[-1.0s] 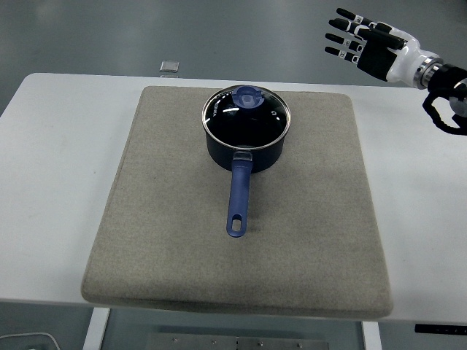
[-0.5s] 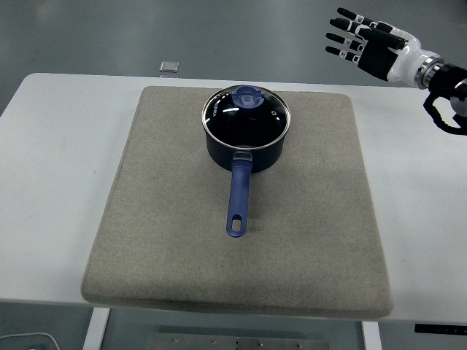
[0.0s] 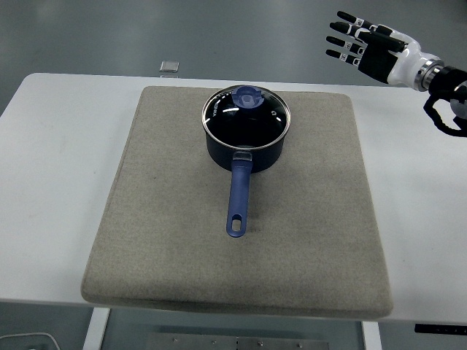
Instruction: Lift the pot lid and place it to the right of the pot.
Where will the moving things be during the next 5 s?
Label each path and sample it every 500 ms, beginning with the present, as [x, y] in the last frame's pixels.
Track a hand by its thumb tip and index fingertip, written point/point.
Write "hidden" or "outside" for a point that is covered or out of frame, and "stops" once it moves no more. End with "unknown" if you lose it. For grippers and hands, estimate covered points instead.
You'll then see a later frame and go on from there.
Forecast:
glass pot lid with blue knob: [246, 117] [246, 117] [246, 117] [246, 117] [246, 117] [247, 117] [247, 117] [247, 117] [246, 117] [244, 113] [259, 97]
black and white robot hand: [356, 34]/[338, 13] [323, 31]/[326, 12] [305, 35]/[306, 5] [276, 72]/[266, 28] [258, 108]/[231, 69] [247, 119]/[218, 82] [252, 121]/[225, 83] [253, 118]/[229, 89] [253, 116]/[231, 90] [251, 110]/[230, 86] [266, 93]/[246, 70]

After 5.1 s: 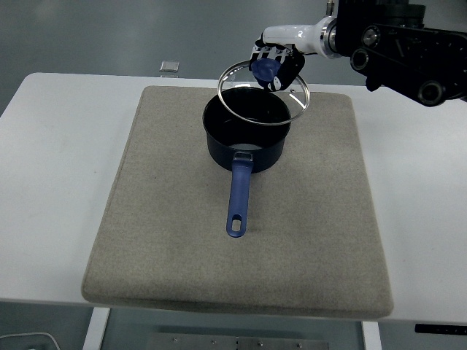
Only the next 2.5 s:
glass pot lid with blue knob: [263, 93] [318, 84] [337, 106] [336, 127] [333, 138] [333, 138]
black and white robot hand: [270, 89]/[250, 66] [324, 81]/[307, 58] [341, 103]/[328, 81] [340, 126]/[327, 104] [336, 127]/[321, 89] [297, 87]/[296, 52]

